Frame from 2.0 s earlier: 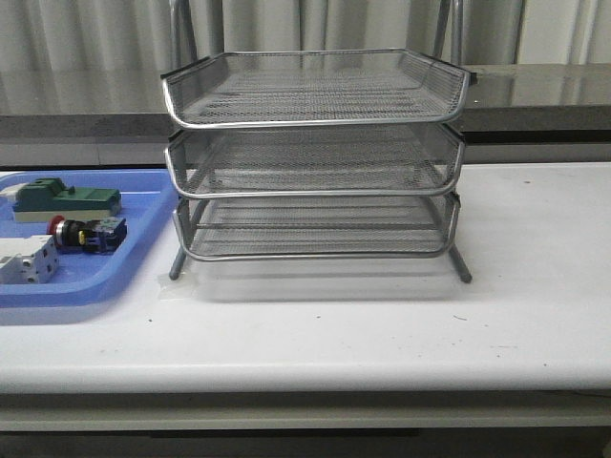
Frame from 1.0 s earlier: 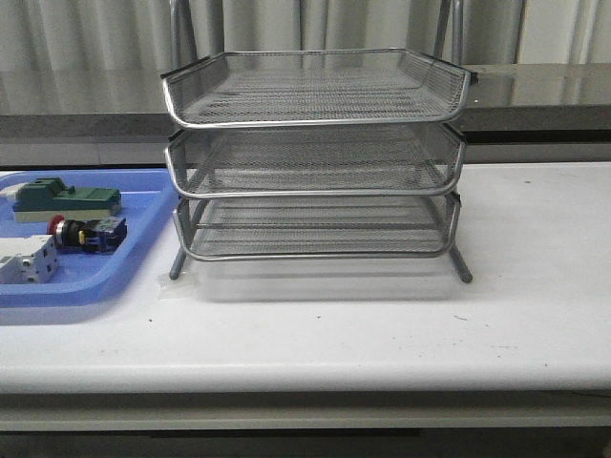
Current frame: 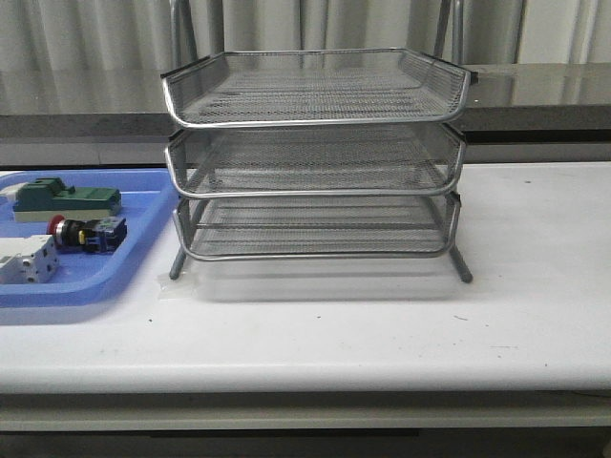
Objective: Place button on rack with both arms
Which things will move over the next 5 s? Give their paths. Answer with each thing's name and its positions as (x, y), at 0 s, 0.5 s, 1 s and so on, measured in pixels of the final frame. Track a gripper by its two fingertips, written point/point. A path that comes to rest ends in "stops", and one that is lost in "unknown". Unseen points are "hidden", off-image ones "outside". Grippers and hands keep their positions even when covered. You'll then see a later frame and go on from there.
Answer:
silver wire mesh tray: (315, 160) (315, 160) (315, 160) (315, 160) (315, 160) (315, 160) (315, 160) (315, 160) (314, 159) (313, 164) (314, 190)
robot's right gripper: outside (609, 101)/outside (496, 156)/(542, 188) (490, 172)/(534, 203) (487, 168)/(530, 201) (463, 136)/(499, 171) (450, 166)/(482, 203) (409, 171)/(435, 207) (409, 177)/(425, 198) (413, 191)/(424, 206) (441, 243)/(455, 260)

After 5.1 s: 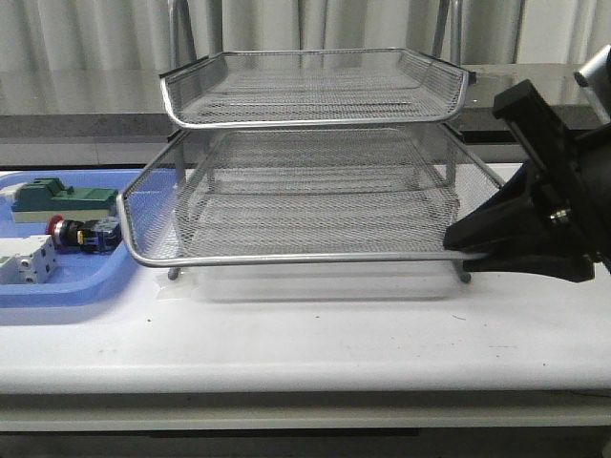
robot's right gripper: (447, 249)/(461, 266) (443, 212)/(486, 258) (548, 243)/outside outside outside outside stops

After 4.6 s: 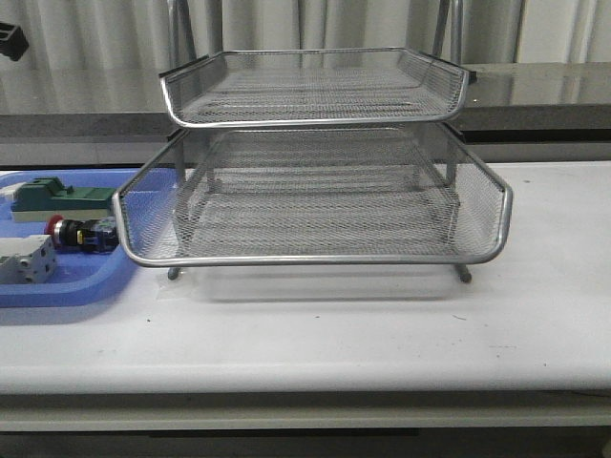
red-capped push button switch: (87, 234) (87, 234) (87, 234) (87, 234) (87, 234) (85, 234) (83, 233) (80, 232) (79, 161) (33, 70) (54, 19)
robot's left gripper: outside outside outside/(8, 100) (57, 146)/(77, 165) (84, 197)/(87, 219) (106, 219)/(107, 243) (113, 235)/(115, 259) (110, 240)/(110, 253) (115, 169)/(118, 180) (71, 71)/(77, 82) (70, 7)/(77, 16)

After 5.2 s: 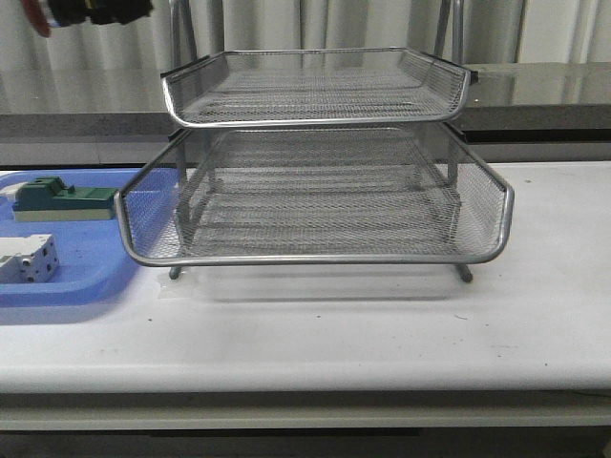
red-capped push button switch: (83, 8) (182, 89) (280, 171) (311, 202) stops
robot's left gripper: (136, 6)/(144, 14) (310, 142)/(319, 155) (347, 191)/(359, 208) (345, 188)/(362, 211) (353, 126)/(377, 140) outside outside outside outside outside outside

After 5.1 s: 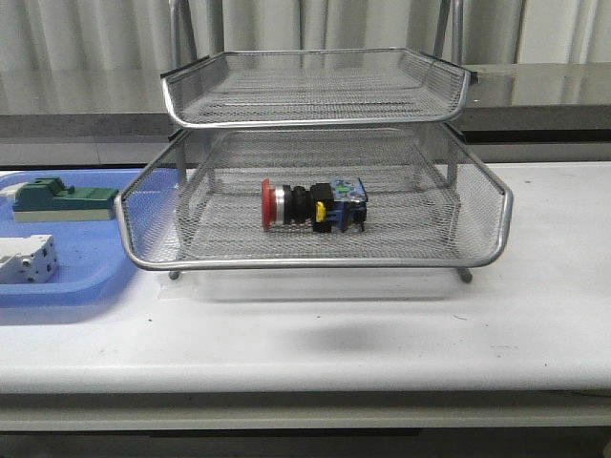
red-capped push button switch: (314, 205) (314, 205) (314, 205) (314, 205) (314, 204) (312, 203) (313, 167) (314, 156) stops
silver wire mesh tray: (314, 200) (314, 200) (314, 200) (314, 200) (314, 199) (313, 197) (312, 169) (315, 159) stops
robot's right gripper: outside outside (523, 283)/(523, 283) (364, 352)/(364, 352) (333, 336)/(333, 336) (311, 329)/(311, 329) (340, 245)/(340, 245) (366, 222)/(366, 222) (405, 149)/(405, 149) outside outside

